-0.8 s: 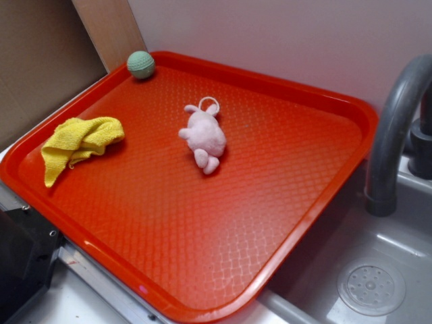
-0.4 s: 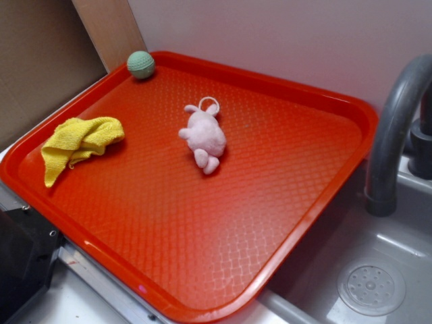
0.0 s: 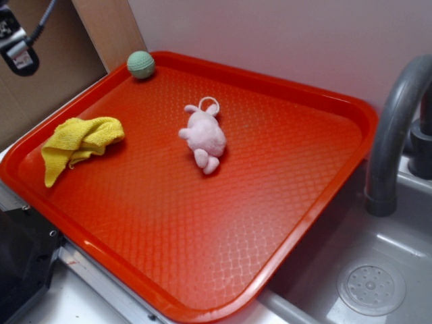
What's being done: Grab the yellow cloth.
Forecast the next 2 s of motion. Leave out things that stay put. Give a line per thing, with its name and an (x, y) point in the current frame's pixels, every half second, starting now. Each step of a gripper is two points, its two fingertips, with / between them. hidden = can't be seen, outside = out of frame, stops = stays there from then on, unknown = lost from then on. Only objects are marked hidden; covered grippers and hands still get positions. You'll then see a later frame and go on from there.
yellow cloth: (78, 142) (78, 146) (77, 149) (58, 137) (38, 82)
robot's right gripper: (18, 48)/(33, 65) (80, 109)/(85, 135) (92, 139)/(98, 157) (82, 136)/(85, 145) (62, 72)/(69, 75)

